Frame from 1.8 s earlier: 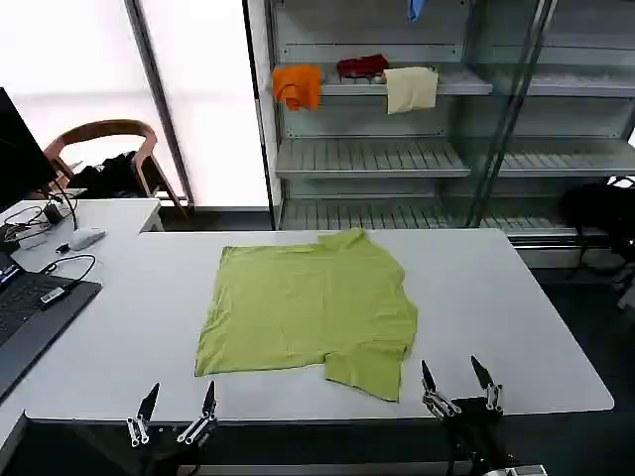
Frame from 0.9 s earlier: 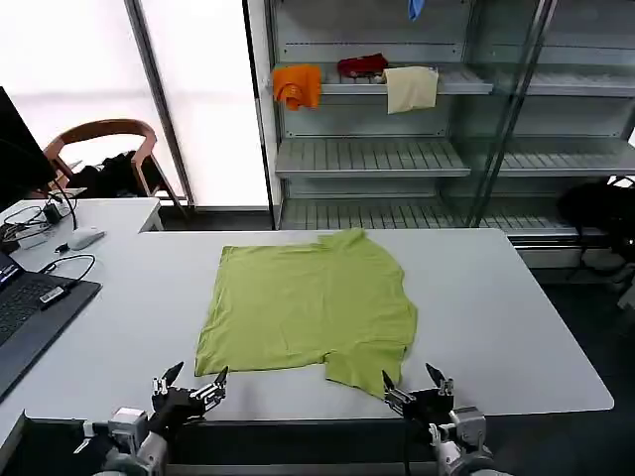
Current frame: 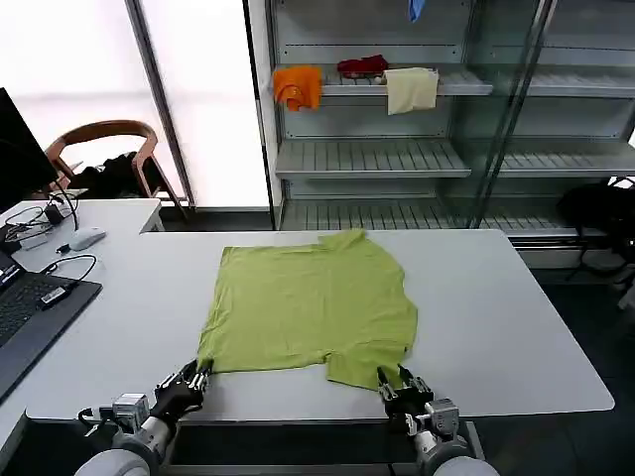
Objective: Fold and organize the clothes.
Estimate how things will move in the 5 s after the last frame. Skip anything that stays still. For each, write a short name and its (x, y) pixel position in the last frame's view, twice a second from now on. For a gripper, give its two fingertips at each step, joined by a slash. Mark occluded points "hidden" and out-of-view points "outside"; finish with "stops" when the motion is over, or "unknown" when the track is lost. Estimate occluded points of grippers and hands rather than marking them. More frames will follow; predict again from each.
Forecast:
green T-shirt: (312, 307) (312, 306) (314, 297) (311, 284) stops
robot's left gripper: (207, 366)/(207, 366) (205, 355)/(205, 355) (202, 325)/(202, 325) (208, 295)/(208, 295) (198, 294)/(221, 290) (188, 291)/(220, 288) (188, 301)/(221, 299) (200, 314)/(229, 312) (206, 316)/(215, 315) (211, 320)/(211, 320) (205, 318)/(205, 318)
robot's right gripper: (385, 365)/(385, 365) (390, 347)/(390, 347) (390, 321)/(390, 321) (388, 283)/(388, 283) (388, 274)/(388, 274) (383, 278)/(414, 268) (385, 301)/(416, 292) (382, 310)/(410, 303) (388, 310)/(403, 306) (398, 307)/(398, 307) (401, 313)/(401, 313)

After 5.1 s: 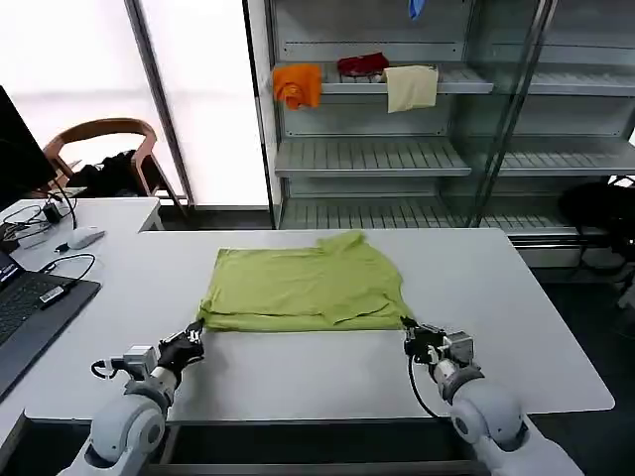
green T-shirt: (308, 287) (303, 312) (300, 334) (300, 345) stops
robot's left gripper: (203, 319)/(203, 319) (194, 345)/(194, 345) (180, 378)/(180, 378) (151, 394)/(194, 391) (150, 361)/(195, 359) (184, 298)/(222, 299) (187, 284)/(220, 284) (185, 291)/(216, 292) (203, 295)/(205, 295) (208, 299)/(208, 299) (204, 287)/(204, 287)
robot's right gripper: (401, 317)/(401, 317) (403, 348)/(403, 348) (416, 382)/(416, 382) (407, 399)/(442, 384) (410, 347)/(446, 334) (375, 270)/(405, 261) (345, 254)/(372, 244) (342, 261)/(365, 251) (355, 267)/(355, 267) (356, 271)/(356, 271) (355, 261)/(355, 261)

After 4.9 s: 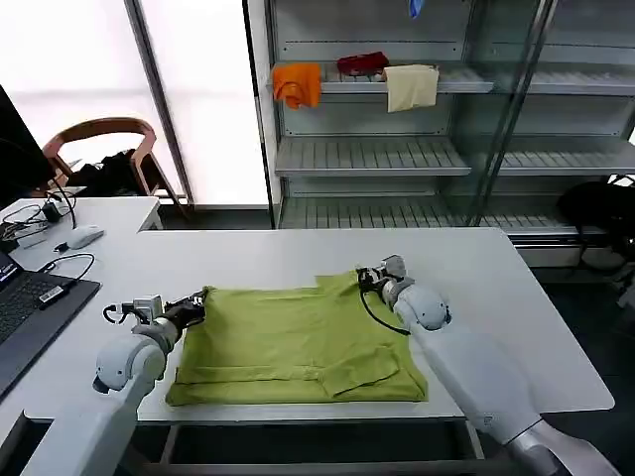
green T-shirt: (300, 343) (299, 349) (299, 355) (299, 359) (299, 361) (300, 363) (300, 364) (300, 364) (300, 364) (300, 364) (277, 362)
robot's left gripper: (206, 289)/(206, 289) (199, 286)/(199, 286) (204, 305)/(204, 305) (198, 329)/(198, 329) (192, 342)/(196, 342) (172, 350)/(211, 355) (137, 351)/(178, 356) (147, 347)/(188, 343) (161, 358)/(199, 350) (190, 361)/(190, 360) (201, 358)/(201, 358)
robot's right gripper: (355, 264)/(355, 264) (357, 260)/(357, 260) (372, 282)/(372, 282) (370, 316)/(370, 316) (370, 339)/(370, 339) (363, 352)/(392, 334) (387, 339)/(420, 324) (414, 329)/(450, 318) (454, 315)/(494, 310) (475, 313)/(515, 311) (477, 306)/(518, 305)

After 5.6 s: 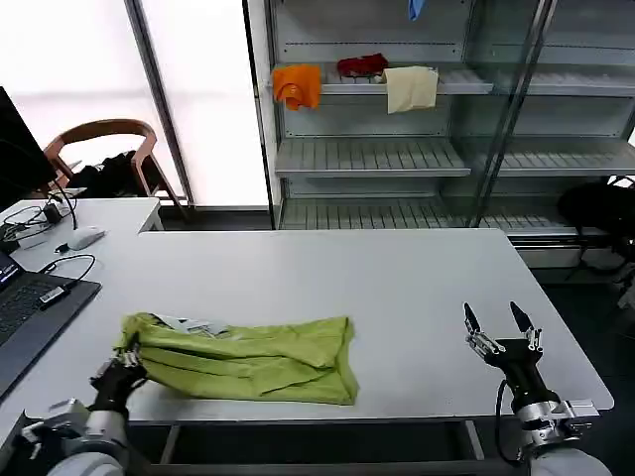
green T-shirt: (243, 360) (195, 357) (226, 357) (232, 360) (234, 361) (237, 360) (237, 360) (237, 360) (220, 353) (177, 337) (134, 320)
robot's left gripper: (134, 333)/(134, 333) (88, 312)/(88, 312) (200, 310)/(200, 310) (260, 331)/(262, 331) (254, 328)/(291, 340) (239, 304)/(282, 315) (189, 337)/(227, 339) (176, 354)/(210, 349) (200, 354)/(200, 354) (201, 348)/(201, 348) (150, 327)/(150, 327)
robot's right gripper: (467, 297)/(507, 295) (463, 293)/(503, 290) (460, 294)/(500, 292) (458, 297)/(498, 295) (460, 298)/(500, 297) (456, 300)/(496, 298) (457, 298)/(497, 296) (457, 299)/(498, 297) (459, 299)/(499, 297) (457, 299)/(498, 296) (450, 296)/(490, 293)

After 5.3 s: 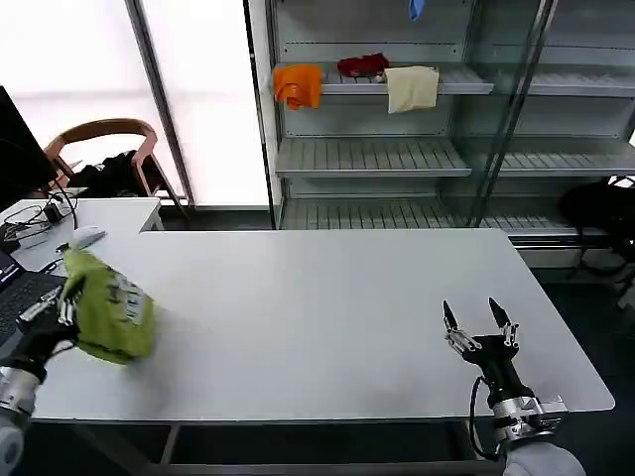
green T-shirt: (108, 310) (149, 336) (208, 342) (233, 336) (262, 336) (262, 336) (262, 336) (262, 336) (266, 335) (288, 328) (314, 323)
robot's left gripper: (82, 279)/(82, 279) (178, 323)/(179, 324) (249, 340)/(250, 340) (268, 312)/(289, 321) (288, 286)/(322, 302) (260, 270)/(299, 287) (229, 285)/(269, 301) (222, 294)/(262, 310) (220, 297)/(260, 313) stops
robot's right gripper: (446, 296)/(486, 293) (444, 301)/(484, 297) (439, 302)/(479, 298) (429, 302)/(469, 297) (413, 302)/(452, 296) (366, 302)/(401, 296) (328, 323)/(360, 315) (304, 334)/(334, 324) (306, 330)/(306, 330) (319, 316)/(319, 316) (350, 296)/(372, 291)

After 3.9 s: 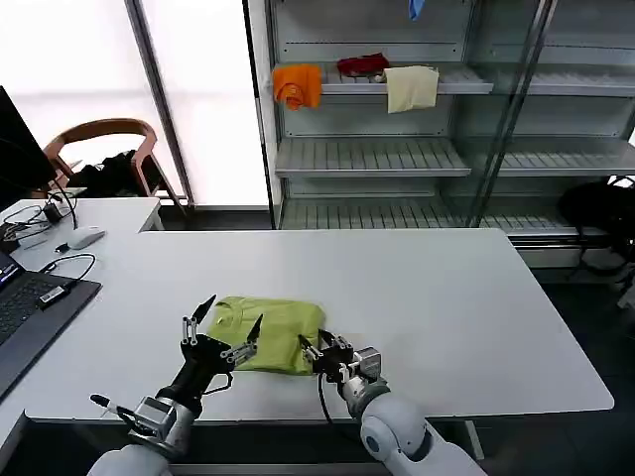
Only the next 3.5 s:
green T-shirt: (262, 336) (283, 330) (307, 324) (327, 322) stops
robot's left gripper: (220, 298)/(261, 313) (221, 297)/(261, 313) (221, 300)/(261, 316) (224, 301)/(264, 317) (209, 301)/(251, 312) (169, 317)/(213, 320) (154, 327)/(198, 329) (152, 342)/(195, 344)
robot's right gripper: (307, 330)/(307, 330) (313, 321)/(313, 321) (352, 295)/(353, 295) (370, 301)/(402, 294) (427, 282)/(464, 278) (481, 309)/(526, 308) (486, 325)/(532, 323) (487, 330)/(535, 327)

